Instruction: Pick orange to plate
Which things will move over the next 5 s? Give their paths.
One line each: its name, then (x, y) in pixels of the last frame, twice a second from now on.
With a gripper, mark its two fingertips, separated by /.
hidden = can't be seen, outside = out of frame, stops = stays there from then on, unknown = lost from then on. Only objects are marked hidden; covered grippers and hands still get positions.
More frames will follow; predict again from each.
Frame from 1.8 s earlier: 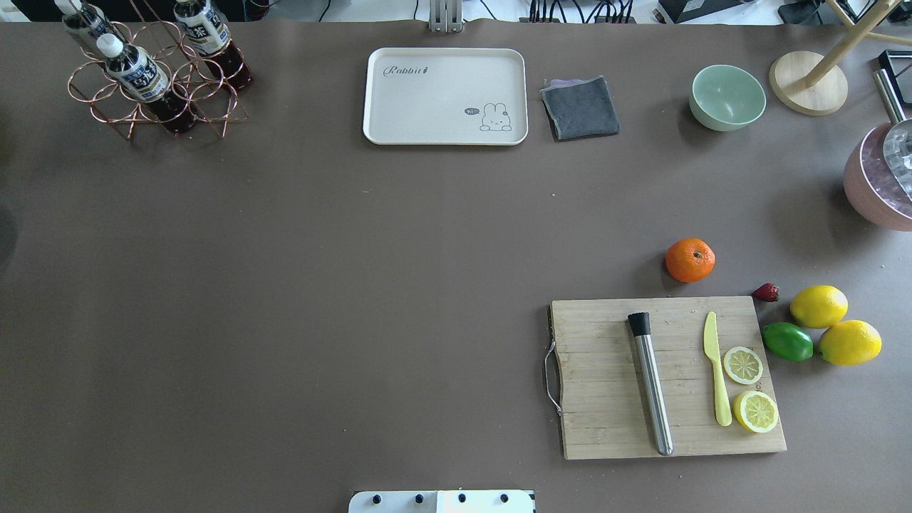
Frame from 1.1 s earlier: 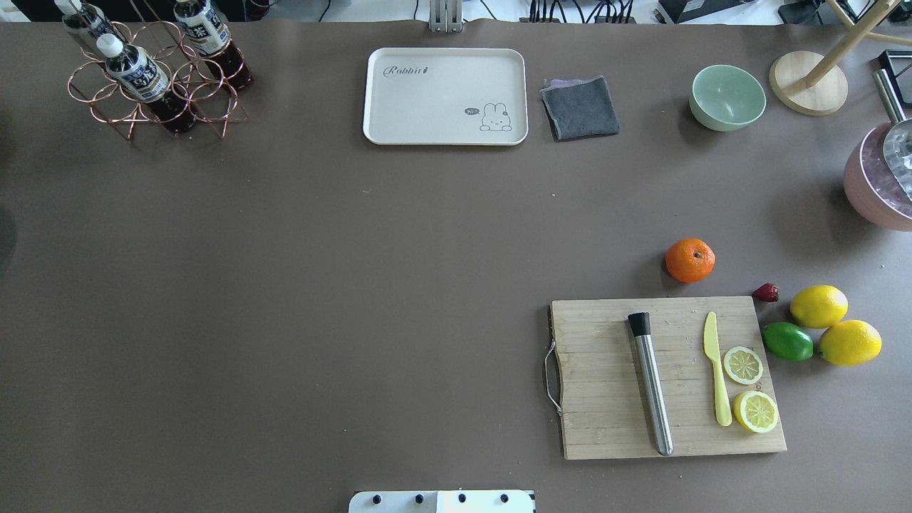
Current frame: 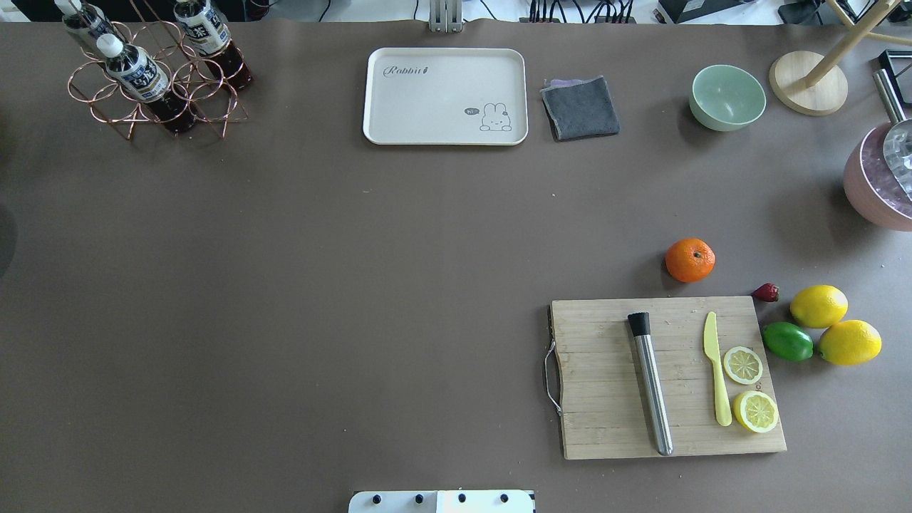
blue plate: hidden hidden hidden hidden (47, 223) (164, 232) (282, 240) (396, 279) (438, 306) (452, 308) (452, 308)
robot's left gripper: outside outside outside outside outside (89, 195)/(91, 195) (225, 240)/(228, 239) (330, 290)/(332, 289) (376, 317)/(378, 316) (383, 321)/(397, 317) (365, 325)/(412, 310)
robot's right gripper: outside outside outside outside outside (865, 232)/(907, 223) (764, 225)/(807, 223) (697, 226)/(742, 226) (679, 229)/(724, 230) (668, 242)/(715, 243) (660, 263)/(707, 261)

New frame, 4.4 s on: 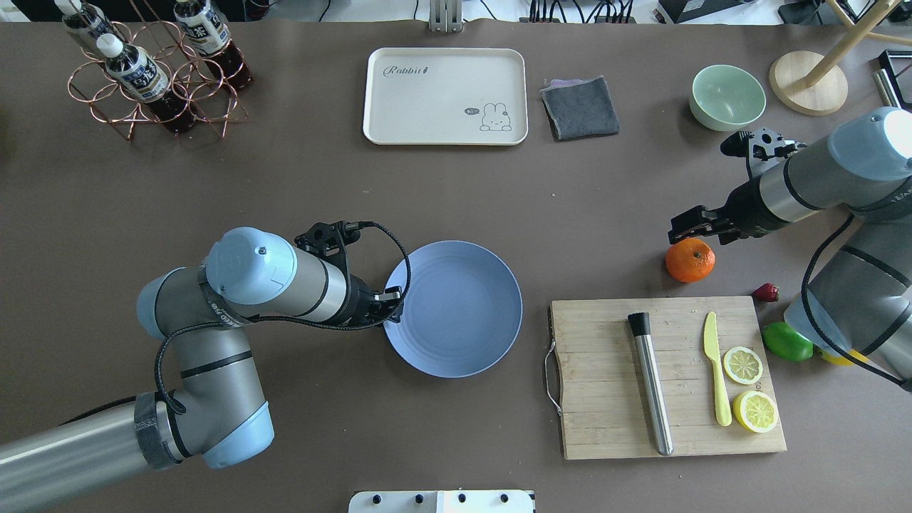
orange: (690, 259) (688, 259) (687, 259) (675, 255) (610, 251) (492, 293) (455, 312) (457, 314) stops
robot's left gripper: (386, 320)/(394, 318) (365, 324)/(412, 310) (366, 327)/(413, 312) (365, 328)/(412, 313) (342, 315)/(389, 298) (228, 284)/(276, 271) (193, 277)/(241, 265) (192, 276)/(241, 264) (194, 276)/(242, 263) (191, 268)/(240, 254) (77, 223)/(125, 211)
robot's right gripper: (670, 239)/(716, 240) (660, 262)/(708, 261) (662, 263)/(702, 262) (662, 260)/(700, 259) (587, 248)/(629, 250) (452, 298)/(496, 303) (428, 320)/(471, 325) (430, 322)/(473, 326) (433, 316)/(479, 322) (463, 264)/(519, 274) (641, 223)/(697, 221)

